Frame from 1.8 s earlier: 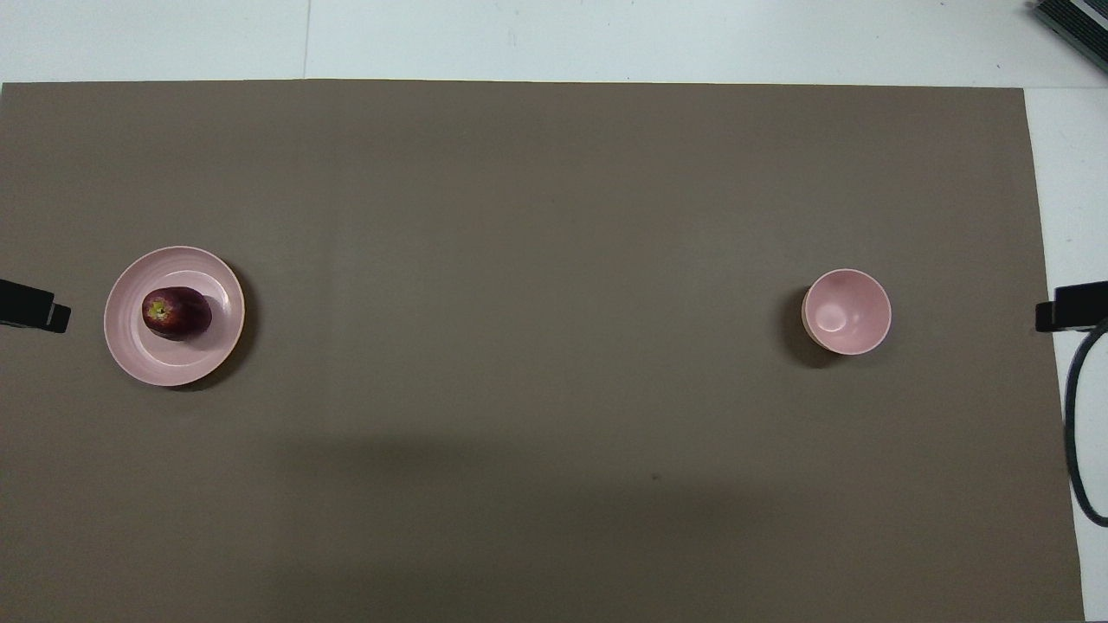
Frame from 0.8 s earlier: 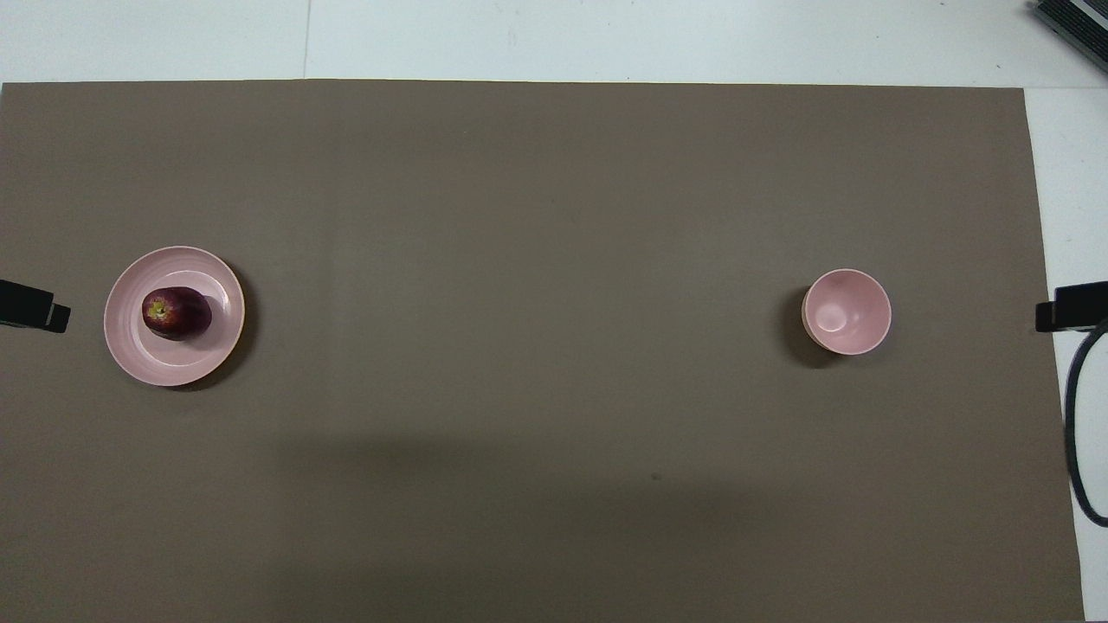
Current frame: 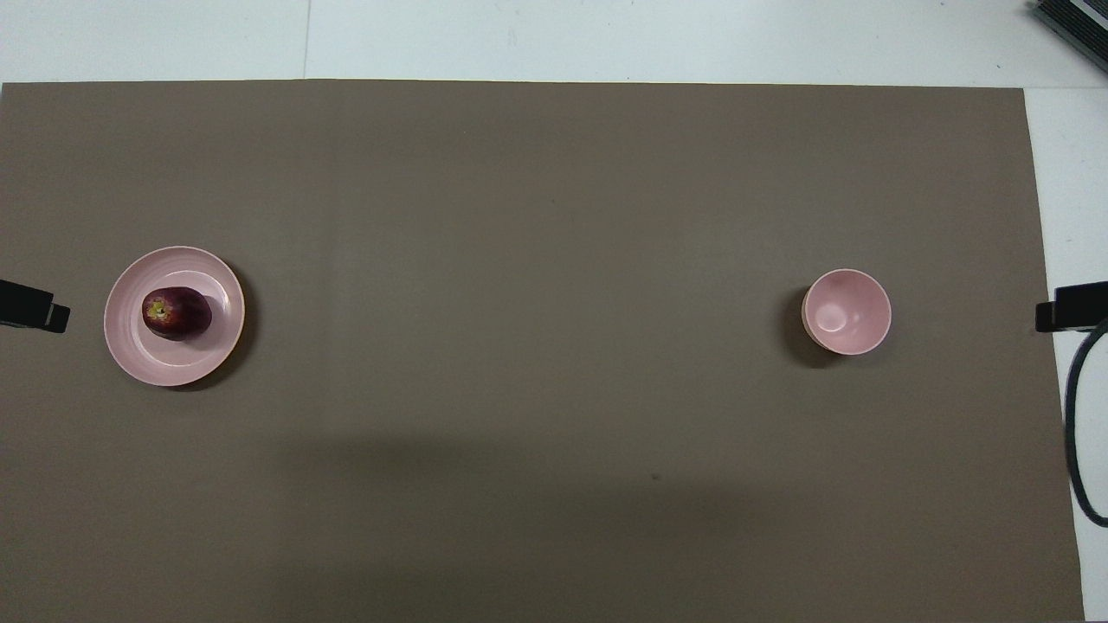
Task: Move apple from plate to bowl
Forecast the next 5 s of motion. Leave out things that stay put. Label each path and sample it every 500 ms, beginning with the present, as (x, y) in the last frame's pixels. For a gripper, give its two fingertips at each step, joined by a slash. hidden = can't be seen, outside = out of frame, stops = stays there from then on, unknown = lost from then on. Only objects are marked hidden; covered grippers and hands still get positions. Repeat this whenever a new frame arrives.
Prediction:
dark red apple: (177, 313) (177, 313) (177, 313) (177, 313) (177, 313) (177, 313) (177, 313) (177, 313) (177, 313) (179, 309) (205, 298)
robot's left gripper: (56, 319)/outside (58, 319)/outside (65, 316)/outside (81, 296)/outside (135, 295)/(51, 276) (155, 316)/(82, 298) (187, 304)/(121, 289) (197, 313)/(134, 299) (200, 311)/(137, 298) (193, 312)/(146, 302) (203, 297)/(154, 285)

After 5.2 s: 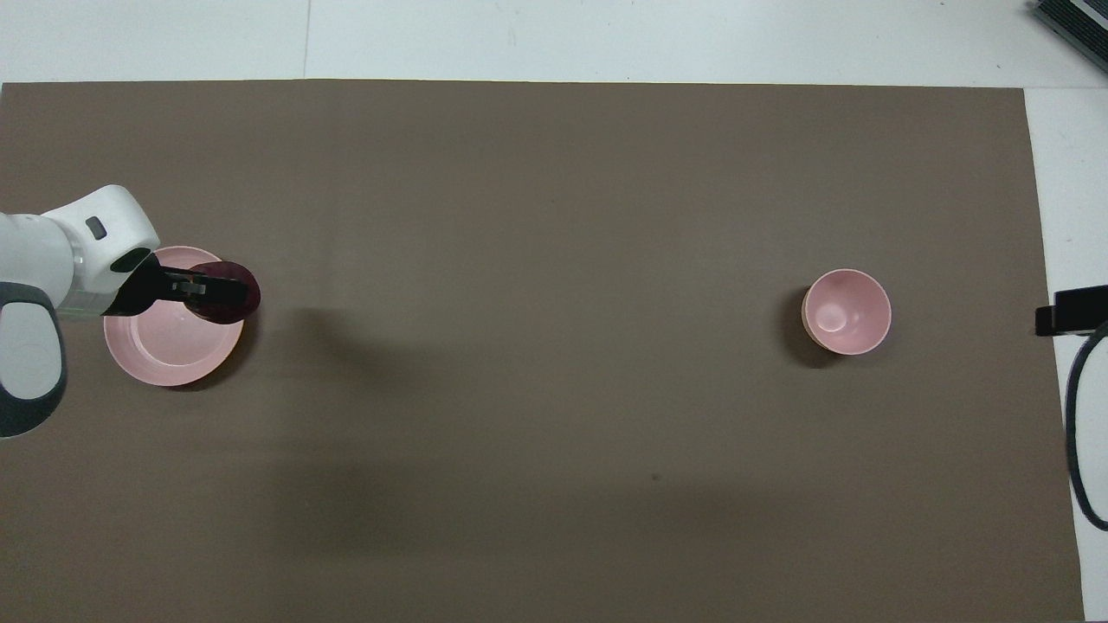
dark red apple: (223, 292) (357, 299) (459, 306) (543, 311) (587, 307) (608, 303) (614, 295) stops
robot's left gripper: (241, 290)/(192, 283) (380, 289)/(335, 295) (475, 291)/(433, 304) (561, 300)/(519, 318) (595, 291)/(555, 313) (619, 288)/(578, 312) (624, 279)/(583, 303) (622, 276)/(581, 299) stops
robot's right gripper: outside/(1049, 325) outside/(1018, 345) (1049, 292)/(959, 290) (1021, 256)/(941, 250) (930, 265)/(874, 221) (782, 256)/(747, 182) (681, 273)/(651, 195) (670, 317)/(631, 240) (645, 320)/(605, 244) (632, 327)/(592, 252) (620, 322)/(588, 260)

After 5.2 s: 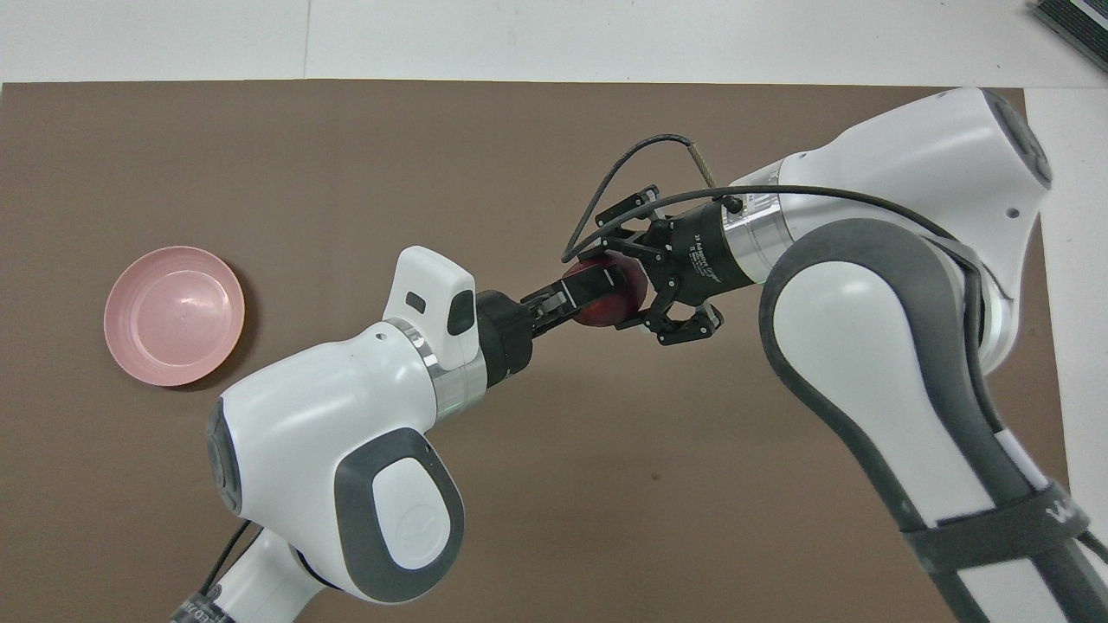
dark red apple: (609, 287) (623, 279) (724, 296) (861, 303) (870, 305) (860, 310) (854, 313) stops
robot's left gripper: (617, 272)/(577, 296) (619, 268)/(564, 296) (557, 324)/(496, 339) (419, 356)/(348, 357) (331, 323)/(257, 323) (213, 270)/(120, 264) (95, 304)/outside (78, 306)/outside stops
robot's right gripper: (620, 322)/(588, 260) (635, 311)/(603, 250) (749, 318)/(703, 270) (886, 304)/(830, 288) (899, 302)/(845, 304) (888, 309)/(836, 312) (879, 310)/(829, 313) (874, 316)/(824, 319) (870, 316)/(812, 318) (890, 297)/(825, 298) (907, 297)/(833, 287)

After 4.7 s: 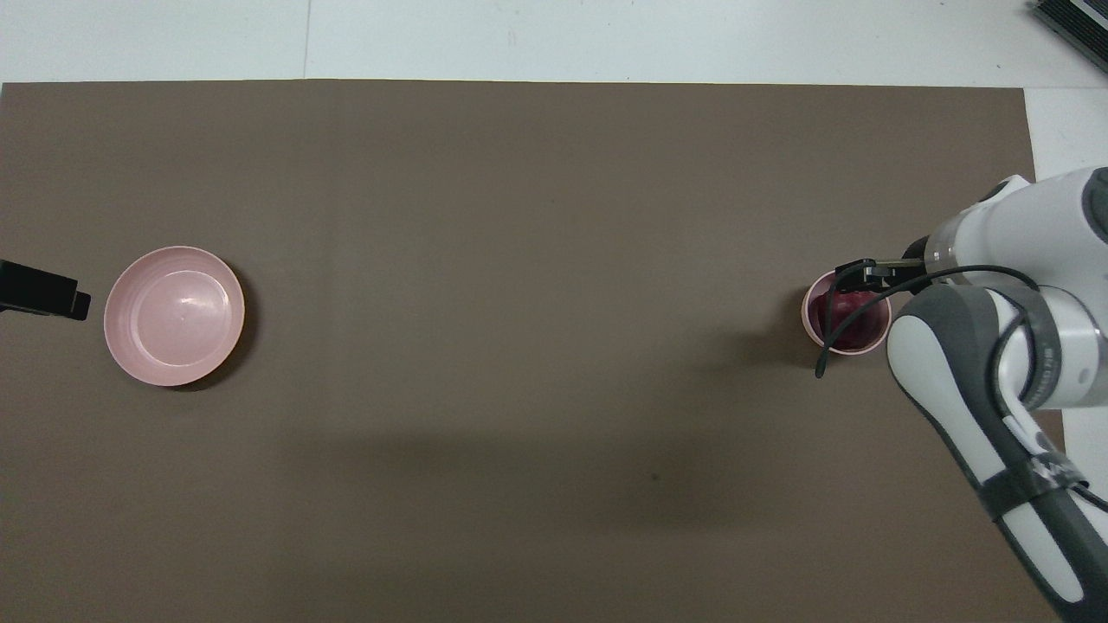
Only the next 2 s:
robot's right gripper: (911, 292)/(843, 290) (908, 298)/(830, 288) (1054, 321)/(951, 304) outside/(1013, 325) outside/(1018, 332)

